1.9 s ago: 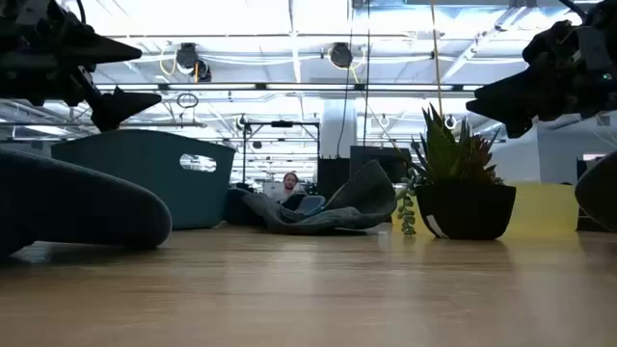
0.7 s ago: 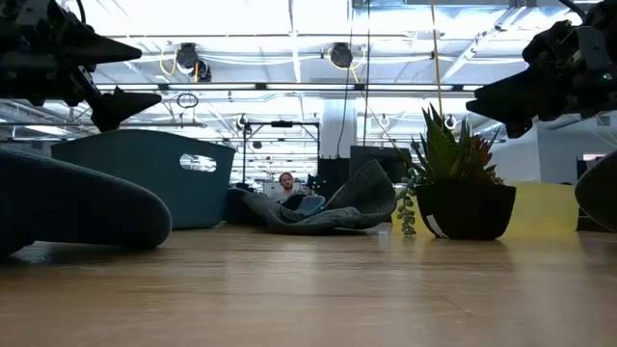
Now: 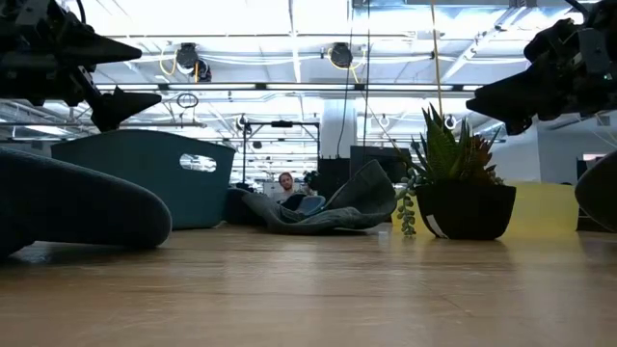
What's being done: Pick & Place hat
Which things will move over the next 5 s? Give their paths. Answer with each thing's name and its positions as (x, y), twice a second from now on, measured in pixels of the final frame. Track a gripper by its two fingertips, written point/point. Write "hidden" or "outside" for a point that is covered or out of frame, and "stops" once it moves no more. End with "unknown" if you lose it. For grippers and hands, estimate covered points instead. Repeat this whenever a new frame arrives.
robot's right gripper: (475, 123)/(469, 131) (475, 119)/(468, 128) (476, 115)/(467, 128) (477, 54)/(467, 75) (479, 17)/(469, 43) outside outside outside outside outside outside

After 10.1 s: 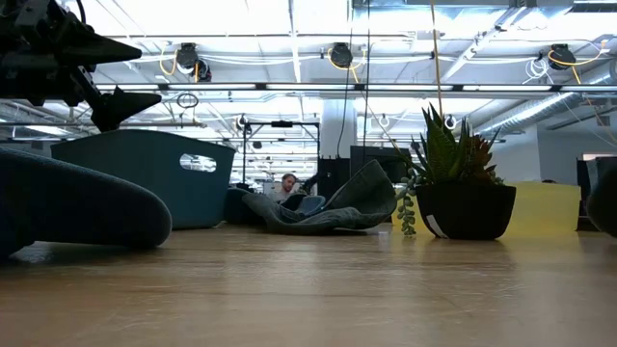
dark gray baseball cap: (604, 200) (584, 117) (566, 89) (564, 53) (524, 47) (450, 35) (437, 51) (440, 76) (447, 103) (458, 133) (472, 158)
robot's right gripper: outside outside outside outside outside outside outside (427, 5)/(429, 6) (429, 54)/(430, 54) (435, 88)/(436, 88) (444, 125)/(445, 125)

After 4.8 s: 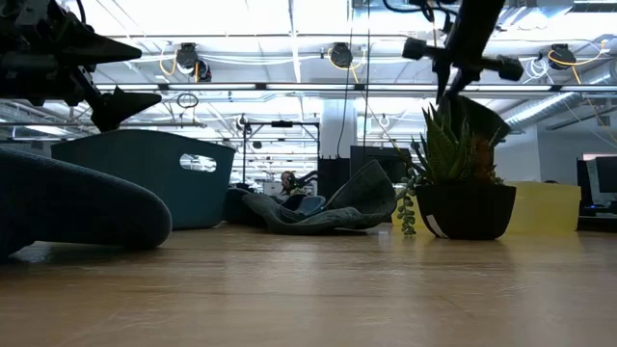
dark gray baseball cap: (465, 151) (483, 169) (501, 186) (516, 200) stops
robot's right gripper: (441, 109)/(442, 109) (451, 149)/(452, 149) (467, 169)/(469, 169) (503, 193)/(507, 194) (486, 196)/(513, 200) (474, 173)/(512, 184) (472, 137)/(505, 154) (458, 99)/(480, 120) (425, 65)/(434, 89) (392, 17)/(394, 43) (382, 3)/(381, 29)

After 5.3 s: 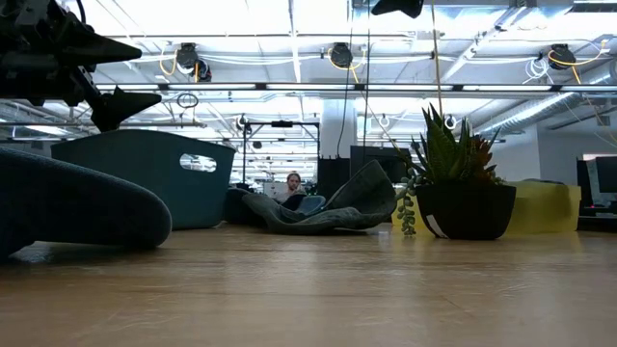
robot's left gripper: (162, 99)/(141, 54) (162, 99)/(141, 54) (162, 99)/(140, 54) (162, 99)/(140, 54) (162, 99)/(140, 54) (162, 99)/(140, 54) (162, 98)/(140, 54) (163, 91)/(144, 46) (161, 63)/(140, 13) (156, 23)/outside (147, 10)/outside
robot's right gripper: outside/(373, 16) outside/(364, 8) outside outside outside/(319, 16) outside outside outside stops

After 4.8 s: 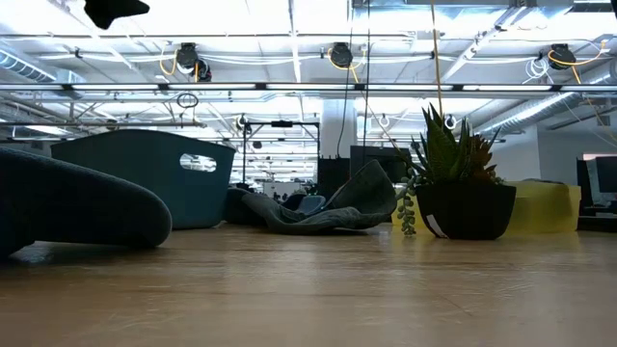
robot's left gripper: (152, 13)/outside (113, 11)/outside (5, 12)/outside outside outside outside outside outside outside outside outside

